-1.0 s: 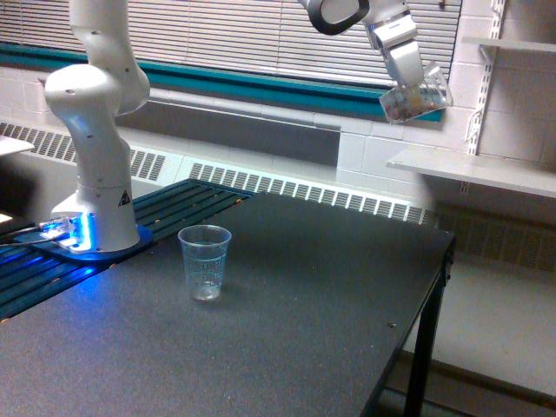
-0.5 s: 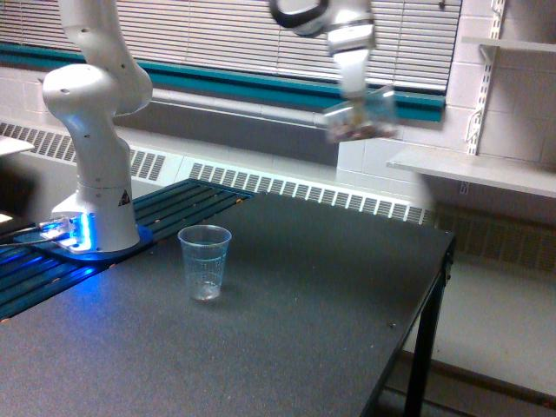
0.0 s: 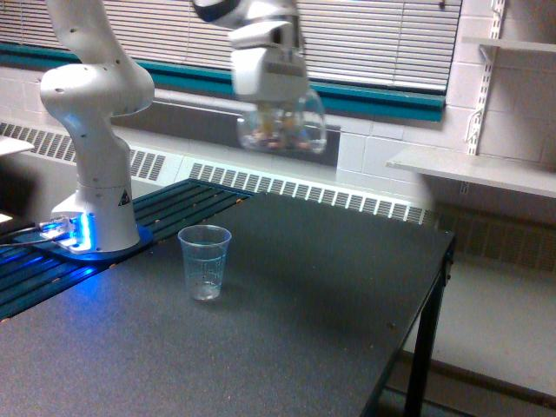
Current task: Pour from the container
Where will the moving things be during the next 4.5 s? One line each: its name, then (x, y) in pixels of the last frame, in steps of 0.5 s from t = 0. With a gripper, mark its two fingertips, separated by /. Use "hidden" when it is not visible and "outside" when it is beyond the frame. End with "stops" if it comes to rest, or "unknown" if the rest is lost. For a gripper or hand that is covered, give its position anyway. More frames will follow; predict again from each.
clear plastic container: (282, 124) (257, 116) (232, 125) (208, 136) (188, 148) (174, 156) (170, 157) (171, 159) stops
small colourful pieces: (276, 142) (250, 134) (223, 141) (198, 149) (178, 161) (164, 168) (162, 169) (170, 180) (188, 214) (202, 259)
gripper: (280, 136)/(282, 136) (254, 128)/(256, 128) (230, 134)/(233, 134) (207, 144)/(210, 144) (186, 155)/(189, 155) (171, 161)/(174, 162) (168, 161)/(171, 162) (169, 165)/(172, 165) stops

